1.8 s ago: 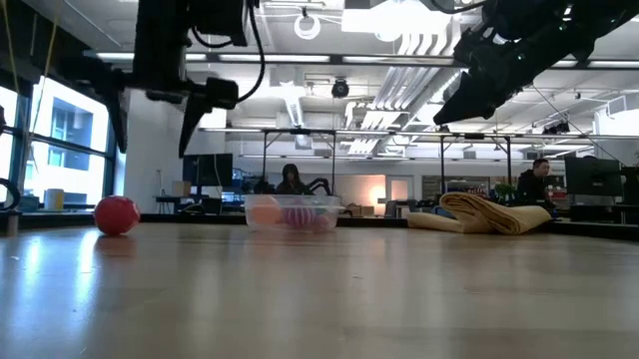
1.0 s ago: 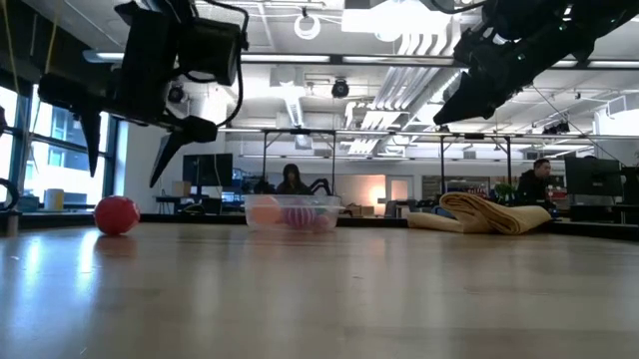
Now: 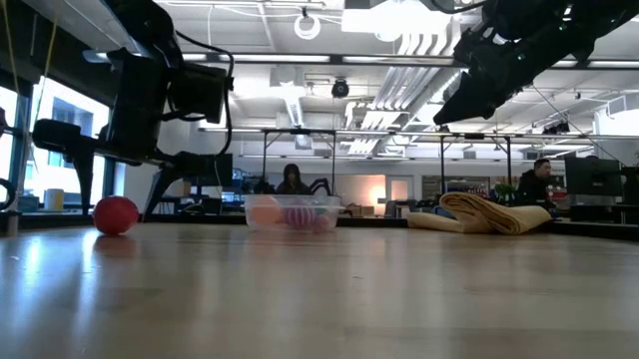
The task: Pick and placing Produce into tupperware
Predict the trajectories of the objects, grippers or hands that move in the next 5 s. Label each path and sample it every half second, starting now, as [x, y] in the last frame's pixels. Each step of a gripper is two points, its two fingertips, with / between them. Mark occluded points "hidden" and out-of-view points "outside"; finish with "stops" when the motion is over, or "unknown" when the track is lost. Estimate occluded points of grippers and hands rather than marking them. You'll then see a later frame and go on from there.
small round red fruit: [116, 215] [114, 215] [110, 215] [115, 210] [153, 183] [214, 155] [267, 146] [291, 166] [291, 181] [296, 192] [299, 200]
robot's left gripper: [87, 217]/[141, 223] [87, 216]/[132, 222] [86, 216]/[130, 222] [88, 216]/[130, 222] [136, 186]/[172, 183] [195, 148]/[224, 143] [260, 144]/[286, 141] [277, 168]/[302, 167] [278, 184]/[303, 184] [283, 196]/[308, 196] [285, 201]/[313, 200]

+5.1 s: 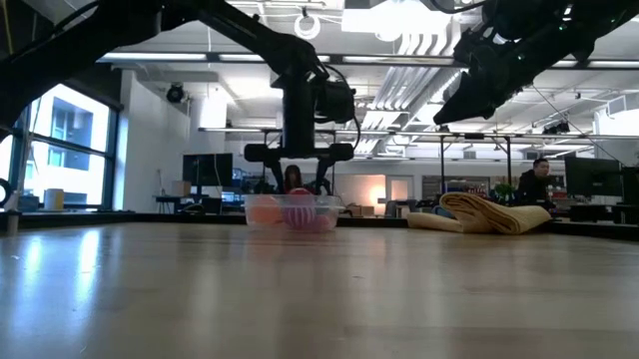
robot's left gripper: [284, 201]/[312, 201] [281, 199]/[310, 199] [276, 152]/[308, 154] [266, 131]/[307, 133] [73, 77]/[130, 92] outside outside outside outside outside outside

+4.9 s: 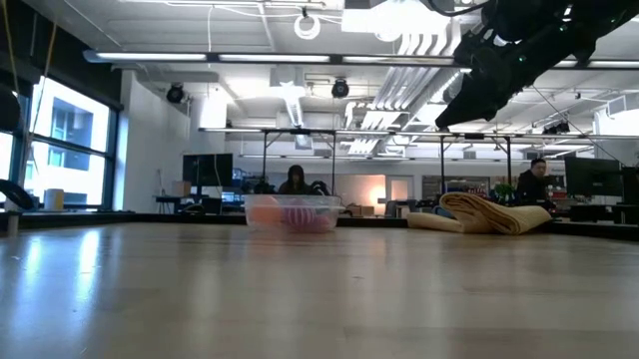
red tomato: hidden hidden hidden hidden [96, 116] [236, 107] [281, 139] [277, 163] [283, 178] [281, 189] [281, 189]
robot's left gripper: outside outside outside outside [76, 140]/[132, 132] [222, 121]/[255, 113] [266, 147]/[295, 144] [260, 169]/[290, 170] [264, 185]/[295, 186] [263, 195]/[294, 197] [262, 195]/[294, 197]

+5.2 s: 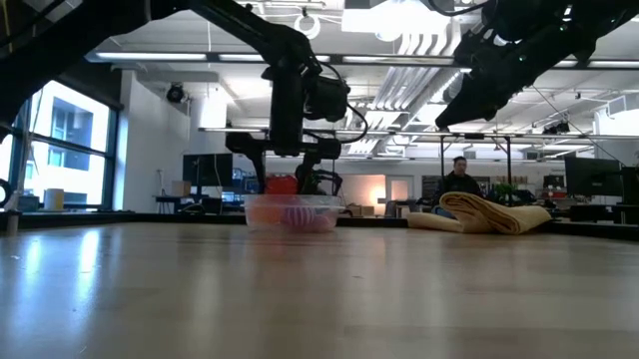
robot's left gripper: [263, 195]/[295, 197] [265, 195]/[300, 197] [270, 172]/[305, 173] [278, 136]/[295, 135] [295, 137]/[286, 135] [299, 136]/[293, 135] [288, 73]/[288, 73] [263, 43]/[262, 43] [223, 51]/[223, 51] [189, 39]/[189, 39] [156, 19]/[155, 19]
robot's right gripper: [435, 124]/[436, 126] [435, 124]/[436, 126] [435, 124]/[436, 126] [435, 124]/[436, 126] [435, 124]/[436, 126] [435, 124]/[436, 126] [435, 124]/[436, 126] [435, 124]/[436, 126] [435, 124]/[436, 126] [416, 84]/[417, 88] [417, 62]/[416, 67]

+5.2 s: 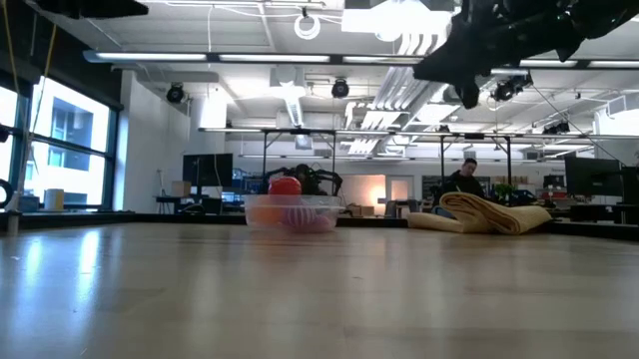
robot's left gripper: [150, 13]/[150, 13] [144, 18]/[144, 18] [144, 19]/[144, 19] [160, 36]/[160, 36] [173, 54]/[173, 54] [177, 86]/[177, 86] [178, 107]/[178, 107] stops
robot's right gripper: [413, 72]/[413, 77] outside outside outside outside/[518, 1] [487, 76]/[486, 80] [484, 109]/[483, 113] stops

